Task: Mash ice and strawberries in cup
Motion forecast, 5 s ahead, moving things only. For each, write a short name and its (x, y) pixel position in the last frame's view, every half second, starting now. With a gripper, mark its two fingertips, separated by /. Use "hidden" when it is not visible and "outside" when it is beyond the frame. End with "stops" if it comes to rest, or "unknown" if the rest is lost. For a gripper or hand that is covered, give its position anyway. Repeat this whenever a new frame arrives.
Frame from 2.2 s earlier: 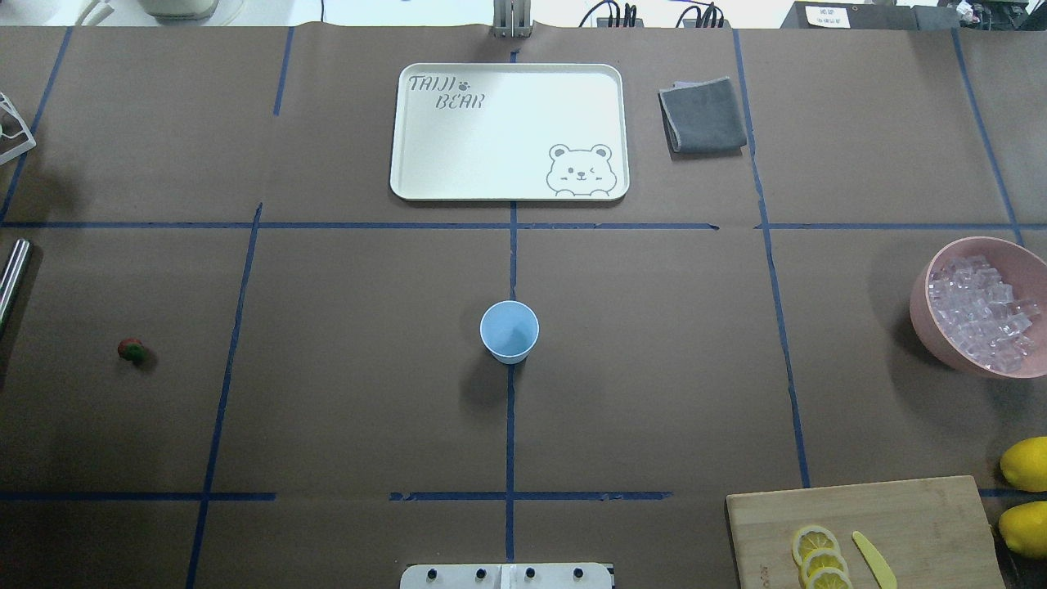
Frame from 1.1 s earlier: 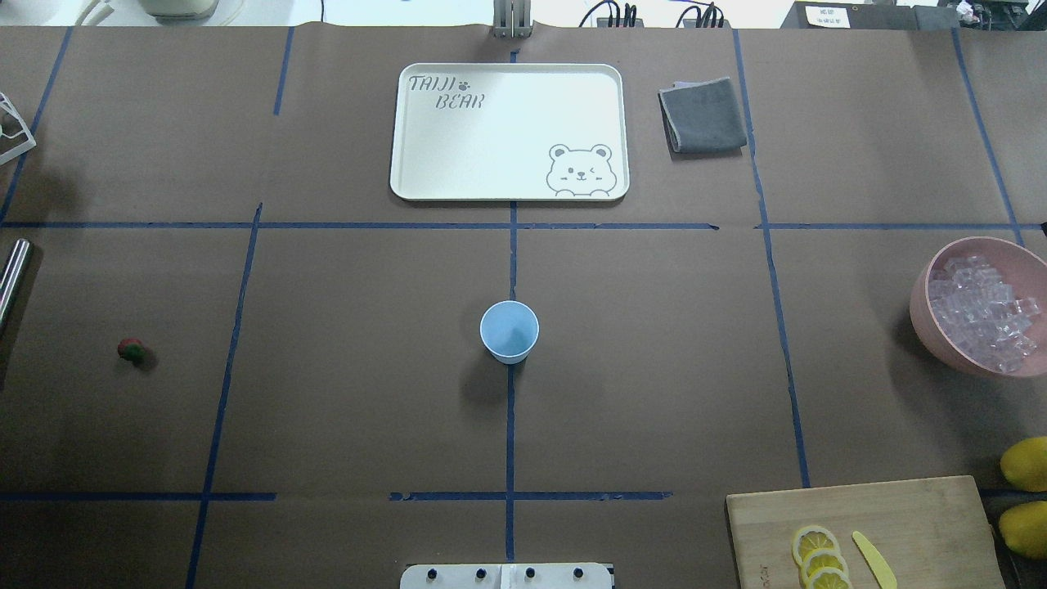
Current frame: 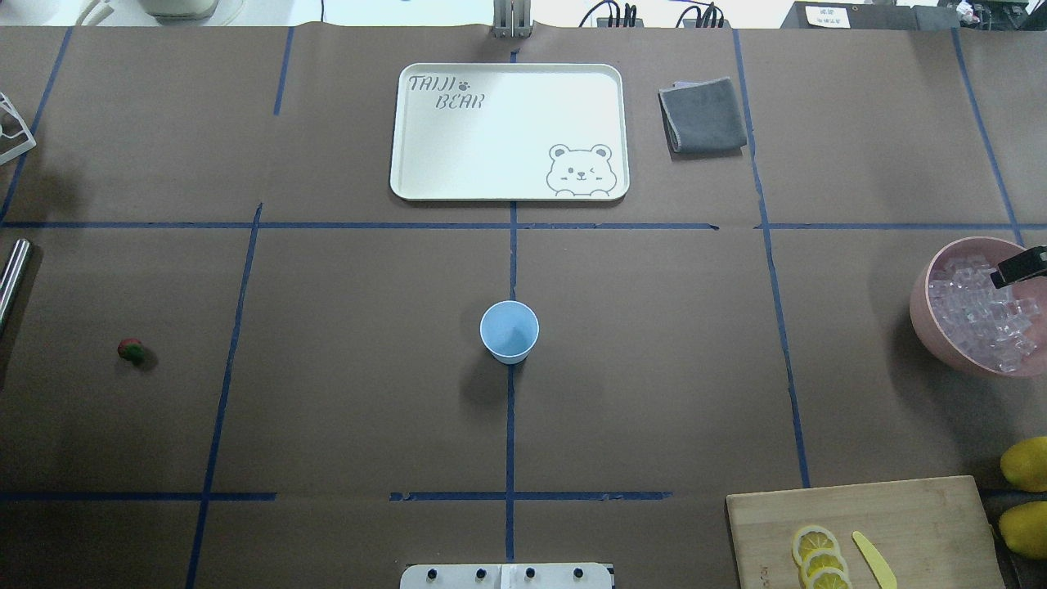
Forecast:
clear ice cube: (996, 293) (996, 293) (996, 293) (996, 293) (994, 292) (987, 266) (904, 219) (741, 227) (597, 276) (512, 312) (509, 319)
robot's right gripper: (995, 282)/outside (987, 289)/(1033, 279) (984, 293)/(1024, 284) (982, 296)/(1019, 288) (989, 295)/(1008, 291) (987, 277)/(1003, 274) (918, 200)/(935, 196) (726, 222)/(744, 220) (562, 271)/(581, 271) (502, 304)/(520, 304) (498, 320)/(518, 320)

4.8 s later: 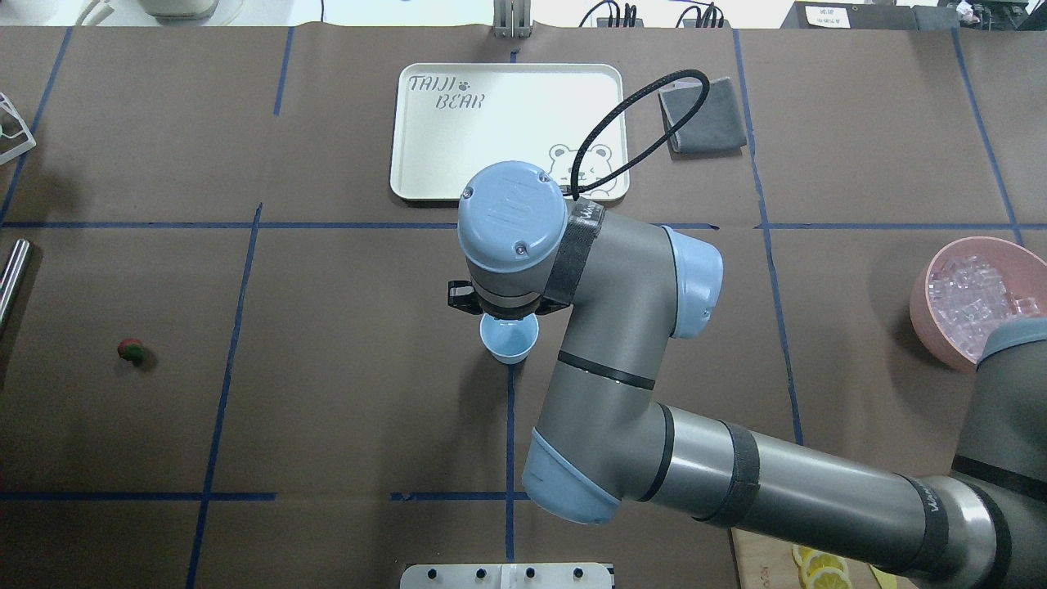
robot's right gripper: (500, 311)/(518, 311) (492, 328)/(522, 327) (492, 301)/(560, 300) (630, 269)/(696, 258) (820, 260)/(883, 238) (931, 288)/(986, 263) (950, 302)/(995, 276) (958, 318)/(998, 293) (961, 321)/(996, 298) (963, 320)/(989, 303) (968, 315)/(978, 309)

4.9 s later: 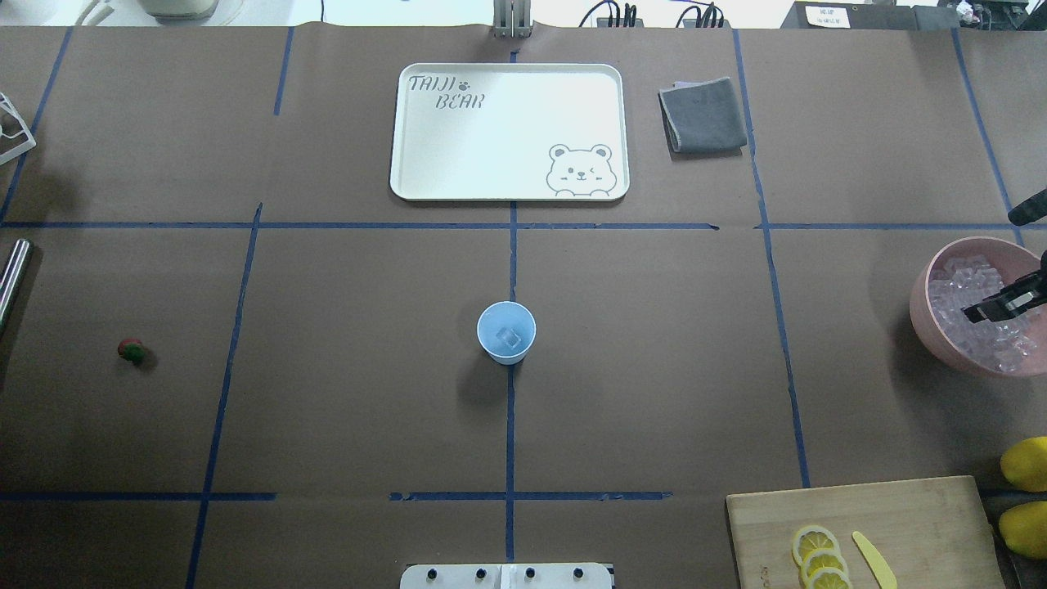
clear ice cube: (973, 316) (964, 278) (910, 231) (767, 222) hidden hidden hidden (499, 344) stops
robot's right gripper: (968, 316)/(979, 309) (969, 289)/(979, 283) (912, 226)/(925, 226) (761, 213)/(775, 215) (609, 251)/(624, 254) (520, 302)/(536, 306) (503, 325)/(520, 328) (487, 324)/(535, 332) (517, 303)/(583, 313) (656, 290)/(721, 288) (831, 300)/(896, 283)

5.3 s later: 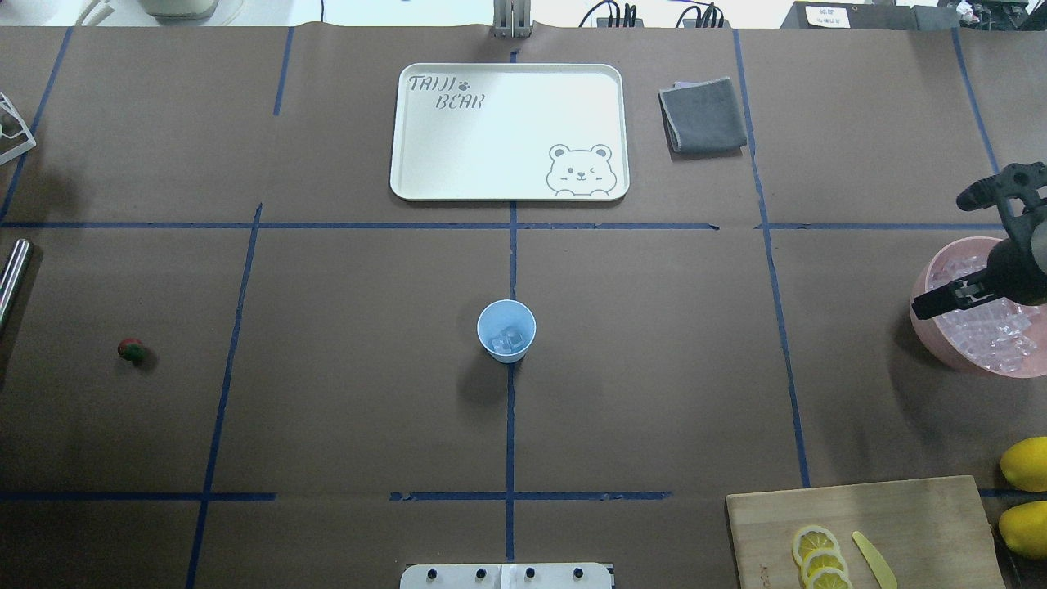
clear ice cube: (1003, 334) (1003, 334) (1003, 334) (1003, 334) (1003, 334) (1002, 332) (969, 300) (861, 249) (757, 244) hidden hidden
robot's right gripper: (915, 311)/(978, 291) (984, 321)/(1041, 294) (997, 325)/outside (999, 329)/(1045, 304) (997, 338)/(1037, 317) (1001, 337)/(1014, 330) (987, 312)/(1000, 305) (859, 257)/(873, 253) (663, 267)/(678, 267) (530, 286)/(547, 289) (492, 311)/(509, 314)

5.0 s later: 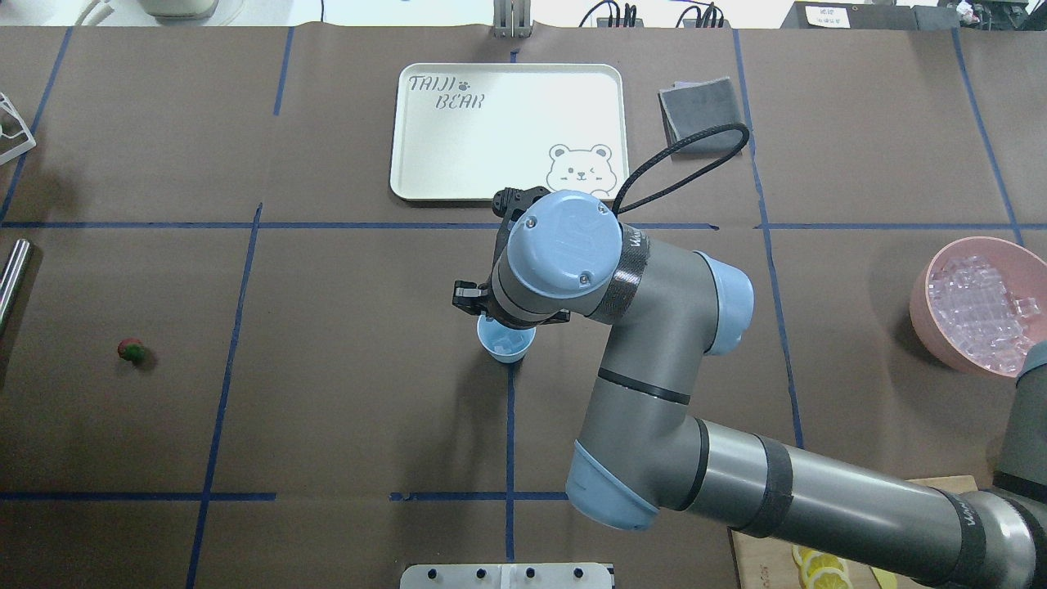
robot's left gripper: outside outside outside outside outside outside outside outside outside (33, 288)/(93, 290) (102, 329)/(161, 330)
robot's right gripper: (492, 313)/(509, 316) (481, 325)/(530, 332) (505, 292)/(571, 299) (643, 220)/(706, 216) (845, 191)/(903, 174) outside outside outside stops

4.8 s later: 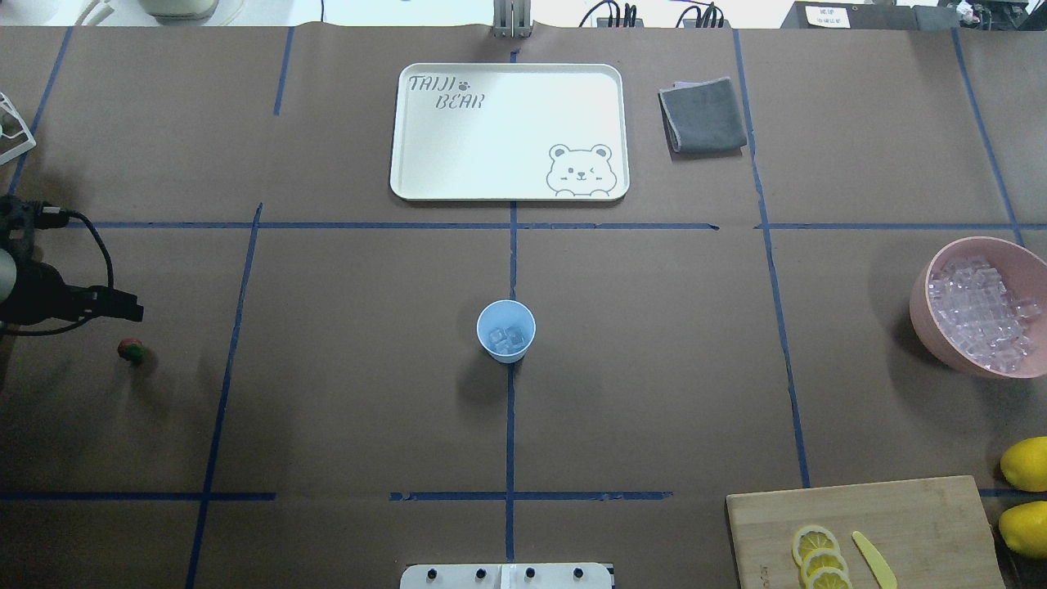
red strawberry: (131, 350) (131, 350) (131, 350) (131, 350) (145, 340) (226, 320) (351, 308) (469, 313) (507, 327) (513, 337) (513, 334)
robot's left gripper: (78, 313)/(138, 313) (105, 338)/(164, 339) (98, 345)/(158, 346) (119, 348)/(147, 349) (134, 340)/(156, 340) (199, 309)/(225, 310) (340, 306)/(368, 306) (467, 313)/(494, 311) (505, 312)/(532, 309) (484, 312)/(552, 305) (417, 310)/(491, 308)

